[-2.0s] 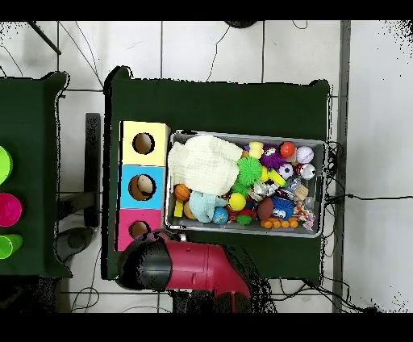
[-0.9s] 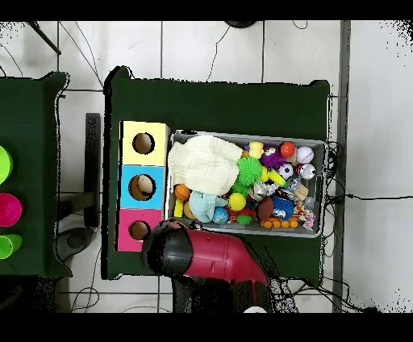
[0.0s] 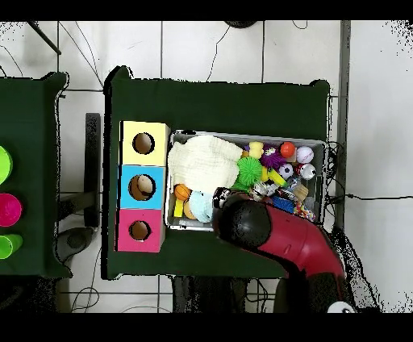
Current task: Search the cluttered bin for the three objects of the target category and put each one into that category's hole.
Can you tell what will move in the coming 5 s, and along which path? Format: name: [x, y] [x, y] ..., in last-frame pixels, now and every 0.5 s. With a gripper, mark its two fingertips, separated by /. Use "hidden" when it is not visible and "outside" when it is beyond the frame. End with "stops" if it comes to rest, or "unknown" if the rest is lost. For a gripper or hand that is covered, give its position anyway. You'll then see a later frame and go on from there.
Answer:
gripper: [229, 193]/[244, 196] [257, 185]/[270, 188] [265, 181]/[278, 184] [268, 178]/[281, 181] [293, 185]/[305, 188] [312, 203]/[324, 206] [309, 208]/[321, 211] [309, 209]/[321, 211] [306, 208]/[318, 210] [292, 210]/[304, 211] [287, 212]/[299, 213]

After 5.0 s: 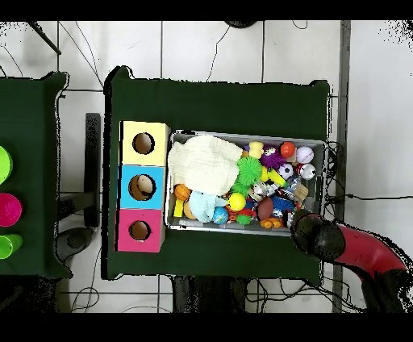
gripper: [287, 212]/[299, 213] [288, 210]/[300, 212] [289, 208]/[301, 209] [283, 207]/[294, 208] [275, 209]/[286, 208] [275, 210]/[286, 209] [277, 208]/[289, 208] [280, 207]/[291, 206] [288, 205]/[300, 204] [296, 203]/[307, 201] [296, 203]/[307, 201]

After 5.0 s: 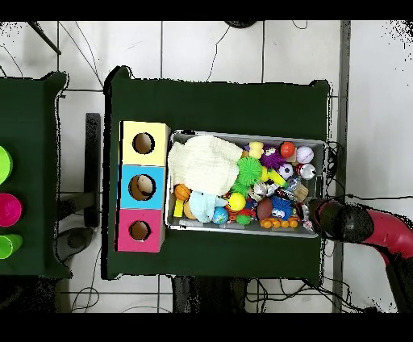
colorful candy wrapper: [305, 216] [305, 216] [305, 216] [304, 216] [304, 216] [304, 216] [304, 216] [304, 216] [305, 218] [305, 214] [274, 208]
gripper: [296, 203]/[307, 201] [300, 210]/[310, 207] [301, 212]/[311, 208] [297, 212]/[307, 207] [295, 211]/[304, 207] [295, 211]/[304, 207] [300, 208]/[300, 208] [300, 208]/[300, 208] [304, 213]/[304, 213] [306, 208]/[306, 208] [279, 201]/[279, 201]

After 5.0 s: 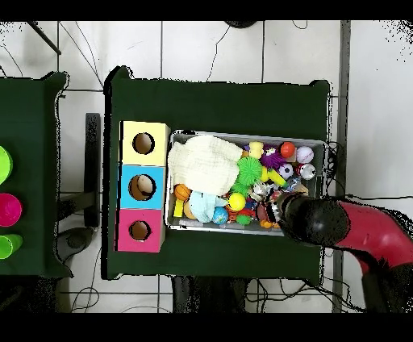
colorful candy wrapper: [274, 208] [227, 199] [190, 199] [174, 194] [165, 188] [157, 173] [155, 162] [155, 159] [151, 154] [145, 143] [143, 138]
gripper: [279, 201]/[279, 201] [232, 199]/[232, 199] [195, 202]/[195, 202] [175, 197]/[175, 197] [170, 190]/[170, 190] [161, 176]/[161, 176] [159, 164]/[159, 164] [159, 162]/[159, 162] [156, 157]/[156, 157] [147, 146]/[147, 146] [145, 140]/[145, 140]

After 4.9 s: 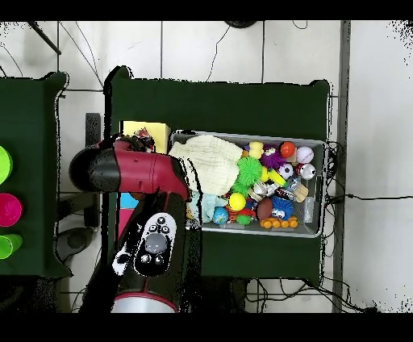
gripper: [145, 140]/[145, 140] [147, 143]/[147, 143] [143, 141]/[154, 145] [143, 141]/[154, 145] [143, 141]/[154, 145] [143, 141]/[153, 144] [147, 139]/[147, 139] [149, 139]/[149, 139] [143, 136]/[155, 141] stops

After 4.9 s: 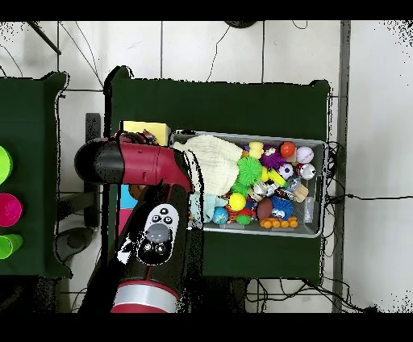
gripper: [142, 137]/[155, 141] [142, 138]/[155, 143] [142, 138]/[155, 143] [141, 142]/[154, 146] [139, 143]/[152, 148] [145, 143]/[145, 143] [144, 139]/[144, 139] [144, 139]/[144, 139] [142, 139]/[146, 140] [138, 137]/[151, 142] [138, 137]/[151, 142]

